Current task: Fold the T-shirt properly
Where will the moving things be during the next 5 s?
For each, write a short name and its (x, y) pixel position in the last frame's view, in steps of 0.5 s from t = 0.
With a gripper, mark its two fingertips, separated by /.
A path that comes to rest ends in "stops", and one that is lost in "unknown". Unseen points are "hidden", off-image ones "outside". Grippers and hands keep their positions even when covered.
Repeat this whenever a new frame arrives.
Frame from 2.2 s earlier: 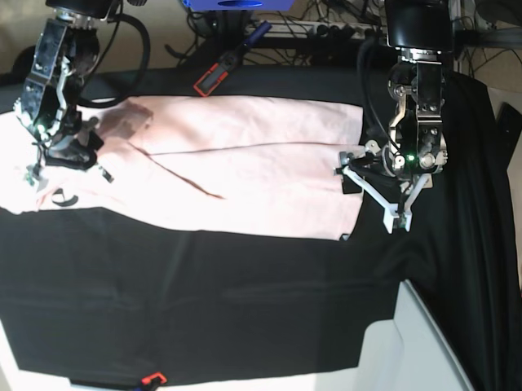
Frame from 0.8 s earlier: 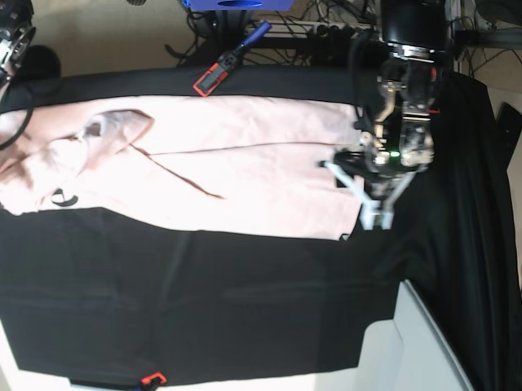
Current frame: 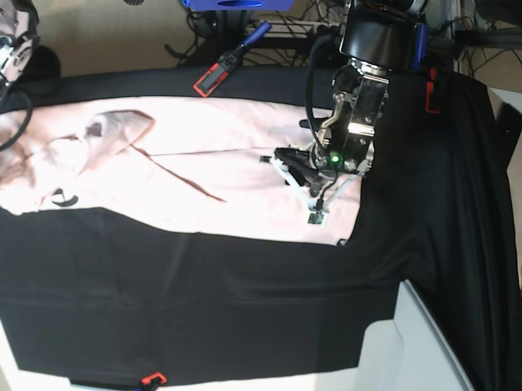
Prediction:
robot's left gripper: (301, 164)/(291, 163) (304, 161)/(295, 159) (304, 161)/(295, 159) (309, 158)/(300, 157) (310, 158)/(301, 156) (312, 159)/(303, 157) (384, 167)/(337, 174) (382, 154)/(348, 178) (382, 139)/(348, 158) (363, 152)/(327, 168) (343, 156)/(313, 170)
robot's right gripper: outside outside (3, 197)/outside outside outside outside outside outside outside stops

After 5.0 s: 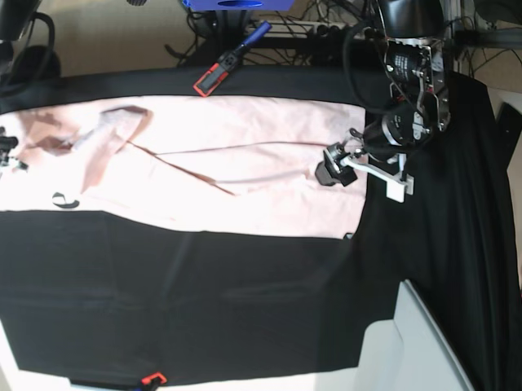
pink T-shirt: (186, 163) (184, 163) (183, 163) (182, 163) (178, 163) (163, 162) (146, 161) (132, 160) (123, 160) (115, 160) (113, 160)
robot's left gripper: (343, 156)/(313, 170) (321, 159)/(311, 164) (328, 157)/(321, 159) (331, 159)/(330, 159) (299, 168)/(298, 168) (234, 176)/(233, 176) (173, 160)/(172, 160) (162, 175)/(161, 174) (138, 176)/(136, 175) (118, 168)/(117, 166) (114, 161)/(113, 160)

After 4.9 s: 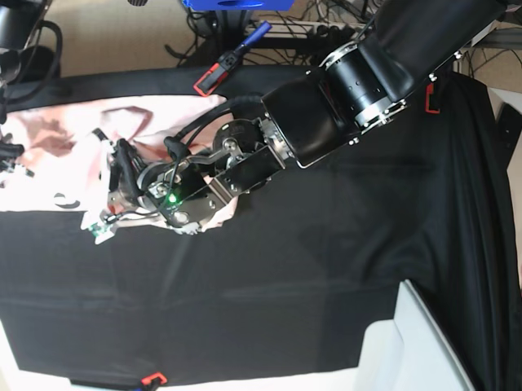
pink T-shirt: (113, 160) (109, 160) (106, 160) (106, 160) (106, 160) (106, 160) (106, 160) (108, 161) (114, 162) (124, 163) (134, 164)
robot's left gripper: (114, 162)/(114, 160) (80, 199)/(65, 176) (83, 230)/(53, 192) (161, 178)/(160, 178) (167, 135)/(167, 134) (227, 177)/(207, 175) (183, 179)/(182, 179) (148, 156)/(147, 156) (206, 154)/(206, 154) (226, 150)/(226, 150) (272, 164)/(272, 164)
robot's right gripper: (6, 183)/(6, 183) (6, 181)/(6, 181) (5, 181)/(5, 181) (5, 181)/(5, 181) outside (3, 195)/(3, 195) (4, 195)/(4, 195) (12, 188)/(12, 188) (10, 190)/(10, 190) (7, 199)/(7, 199) (7, 197)/(7, 197)

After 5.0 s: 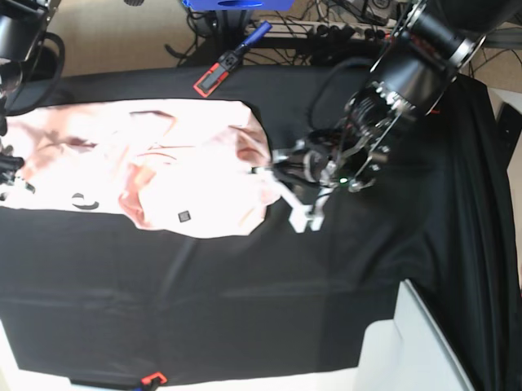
pink T-shirt: (134, 164) (130, 164) (127, 164) (130, 165) (135, 165) (135, 165) (137, 165) (141, 165) (146, 165) stops
robot's left gripper: (271, 165)/(270, 165) (222, 191)/(222, 191) (198, 158)/(198, 158) (218, 157)/(218, 157) (227, 156)/(227, 156) (227, 156)/(226, 156) (228, 158)/(227, 158) (240, 160)/(240, 160) (243, 164)/(243, 164) stops
robot's right gripper: (7, 197)/(7, 197) (8, 196)/(8, 196) (8, 195)/(8, 194) outside outside (9, 191)/outside outside (8, 186)/outside (23, 182)/(12, 159) (40, 167)/(25, 148) (48, 152)/(45, 147)

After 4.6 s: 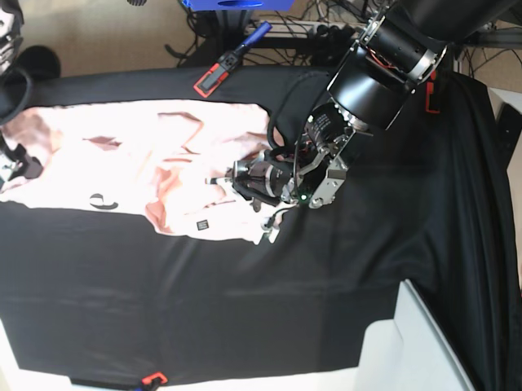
pink T-shirt: (148, 165) (150, 165) (151, 165) (160, 167) (175, 169) (189, 171) (208, 170) (214, 169) stops
robot's left gripper: (243, 164)/(243, 164) (243, 164)/(243, 164) (256, 172)/(256, 172) (270, 204)/(270, 204) (337, 192)/(337, 192) (413, 174)/(413, 174) (407, 159)/(407, 159) (403, 147)/(403, 147) (395, 146)/(395, 146) (394, 144)/(394, 144) (395, 139)/(395, 139)
robot's right gripper: (43, 165)/(27, 146) (50, 150)/(49, 148) (32, 155)/(29, 154) (33, 168)/(30, 168) (52, 184)/(48, 185) (107, 190)/(104, 191) (194, 163)/(191, 166) (216, 156)/(213, 159) (236, 152)/(233, 154) (250, 173)/(241, 179) (214, 220)/(190, 232)

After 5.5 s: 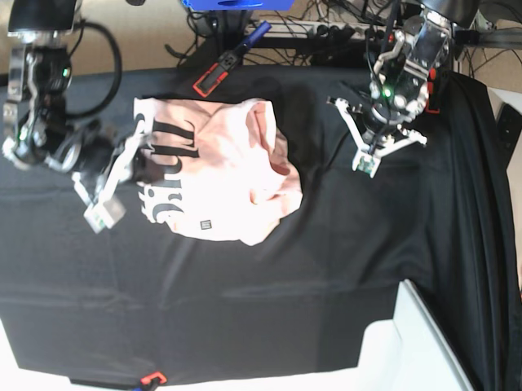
pink T-shirt: (215, 169) (215, 169) (215, 169) (207, 173) (191, 181) (184, 184) (184, 181) (183, 183) (188, 191) (199, 195) (206, 197)
robot's left gripper: (356, 129)/(356, 129) (308, 115)/(308, 115) (303, 131)/(303, 131) (273, 173)/(273, 173) (219, 213)/(218, 213) (219, 270)/(219, 269) (271, 220)/(271, 220) (274, 141)/(274, 141) (259, 174)/(259, 174) (267, 217)/(266, 217) (247, 246)/(247, 246)
robot's right gripper: (160, 174)/(160, 174) (107, 157)/(107, 157) (107, 117)/(107, 117) (153, 107)/(153, 108) (197, 102)/(197, 102) (210, 111)/(210, 111) (164, 113)/(164, 113) (150, 124)/(150, 124) (175, 136)/(175, 136) (215, 134)/(215, 134) (234, 139)/(233, 139)

